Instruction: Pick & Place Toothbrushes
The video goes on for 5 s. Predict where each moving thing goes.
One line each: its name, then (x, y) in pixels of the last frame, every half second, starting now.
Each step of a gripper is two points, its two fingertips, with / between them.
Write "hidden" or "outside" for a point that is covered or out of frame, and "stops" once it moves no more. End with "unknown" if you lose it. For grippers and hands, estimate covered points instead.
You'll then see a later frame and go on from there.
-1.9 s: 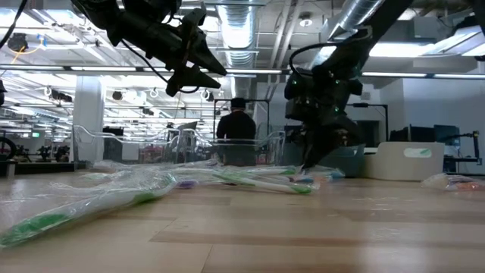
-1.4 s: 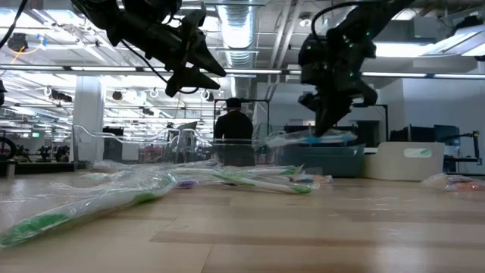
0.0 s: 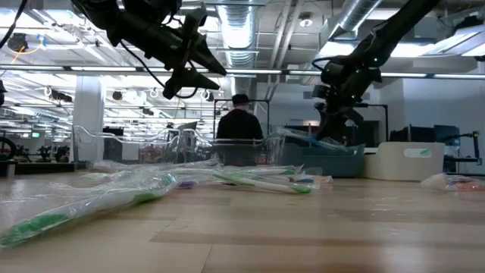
wrapped blue toothbrush: (312, 140) (318, 127) (324, 131) (322, 135) (319, 139) (318, 142) hidden hidden hidden hidden hidden
robot's left gripper: (220, 88)/(226, 75) (220, 87)/(226, 74) (220, 84)/(226, 69) (220, 84)/(226, 69) (220, 82)/(226, 66) (220, 82)/(226, 66) (220, 82)/(226, 66) (220, 82)/(226, 66) (221, 81)/(226, 65) (222, 80)/(226, 64) (221, 73)/(223, 56)
robot's right gripper: (315, 138)/(315, 138) (318, 124)/(318, 124) (327, 129)/(327, 129) (323, 133)/(323, 133) (322, 139)/(322, 139) (321, 142)/(321, 142) (318, 150)/(318, 150) (317, 149)/(315, 148) (316, 112)/(314, 110) (312, 71)/(315, 76) (295, 51)/(299, 62)

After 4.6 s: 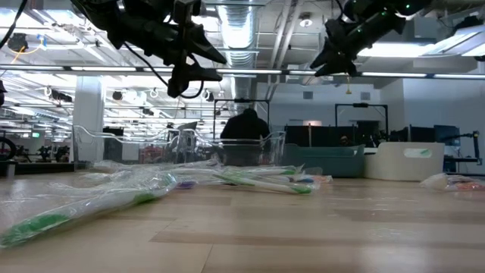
robot's left gripper: (222, 79)/(226, 63) (220, 70)/(222, 53) (217, 67)/(217, 48) (217, 71)/(219, 52) stops
robot's right gripper: (309, 67)/(313, 74) (293, 46)/(296, 58) (308, 53)/(310, 66) (314, 91)/(310, 100) (284, 151)/(281, 151) (286, 181)/(282, 178) (276, 168)/(275, 166) (275, 163)/(275, 161) (280, 165)/(280, 163) (294, 181)/(293, 177) (296, 182)/(295, 181)

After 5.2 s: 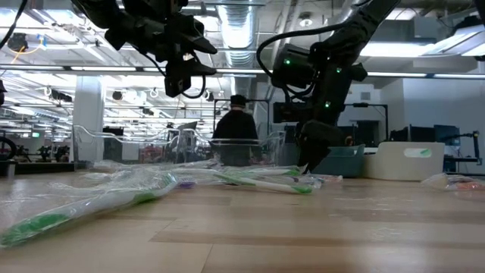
wrapped red toothbrush: (296, 177) (280, 151) (242, 83) (244, 127) (243, 148) (242, 155) (241, 158) stops
robot's left gripper: (214, 72)/(216, 54) (214, 72)/(216, 53) (206, 28)/(206, 10) (202, 19)/(202, 2) stops
robot's right gripper: (299, 184)/(299, 184) (291, 153)/(291, 153) (253, 89)/(253, 89) (248, 127)/(248, 127) (252, 153)/(252, 153) (246, 150)/(246, 150) (245, 149)/(245, 148) (243, 149)/(242, 147) (236, 103)/(239, 100) (251, 58)/(256, 62) (262, 58)/(262, 66)

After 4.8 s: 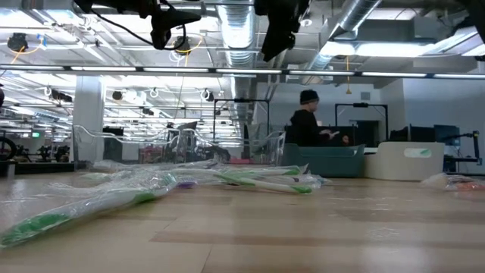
wrapped blue toothbrush: (280, 179) (280, 179) (280, 179) (280, 179) (280, 179) (280, 179) (294, 178) (330, 84) (327, 110) (323, 137) hidden
robot's left gripper: (201, 18)/(200, 1) (202, 22)/(202, 4) (206, 33)/(206, 16) (206, 34)/(206, 17) (206, 36)/(207, 19) (207, 37)/(208, 21) (209, 44)/(210, 28) (209, 43)/(210, 27) (209, 45)/(211, 29) (209, 52)/(213, 37) (208, 53)/(213, 38)
robot's right gripper: (263, 53)/(265, 60) (262, 81)/(262, 88) (245, 117)/(249, 124) (264, 156)/(265, 159) (266, 161)/(265, 164) (273, 194)/(274, 192) (282, 183)/(283, 184) (318, 85)/(318, 85) (327, 107)/(327, 107) (317, 137)/(317, 137) (321, 160)/(321, 160)

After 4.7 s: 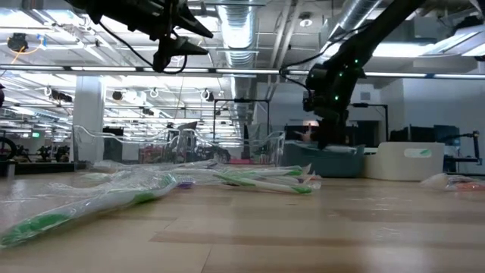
robot's right gripper: (319, 148)/(319, 148) (320, 160)/(320, 160) (318, 158)/(319, 158) (314, 147)/(317, 146) (310, 140)/(313, 139) (307, 137)/(307, 137) (303, 151)/(303, 151) (305, 150)/(305, 150) (298, 157)/(298, 157) (297, 143)/(297, 143) (299, 84)/(299, 84)

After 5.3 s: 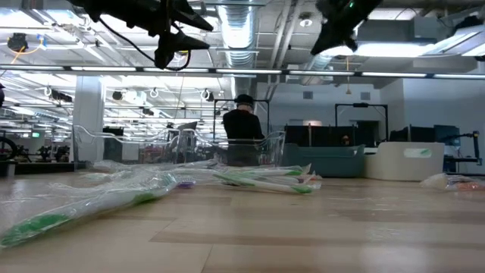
robot's left gripper: (210, 47)/(213, 31) (206, 26)/(206, 5) (179, 50)/(179, 30) (177, 51)/(177, 30) (153, 110)/(155, 96) (151, 140)/(153, 138) (170, 155)/(170, 155) (171, 169)/(170, 170) (177, 154)/(176, 155) (171, 170)/(170, 172) (171, 171)/(170, 172)
robot's right gripper: (311, 54)/(311, 54) (306, 26)/(306, 26) (283, 29)/(283, 31) (256, 25)/(260, 38) (245, 29)/(250, 43) (241, 23)/(245, 37) (241, 23)/(246, 37) (241, 24)/(246, 37) (240, 24)/(245, 38) (237, 21)/(242, 35) (237, 21)/(242, 35)

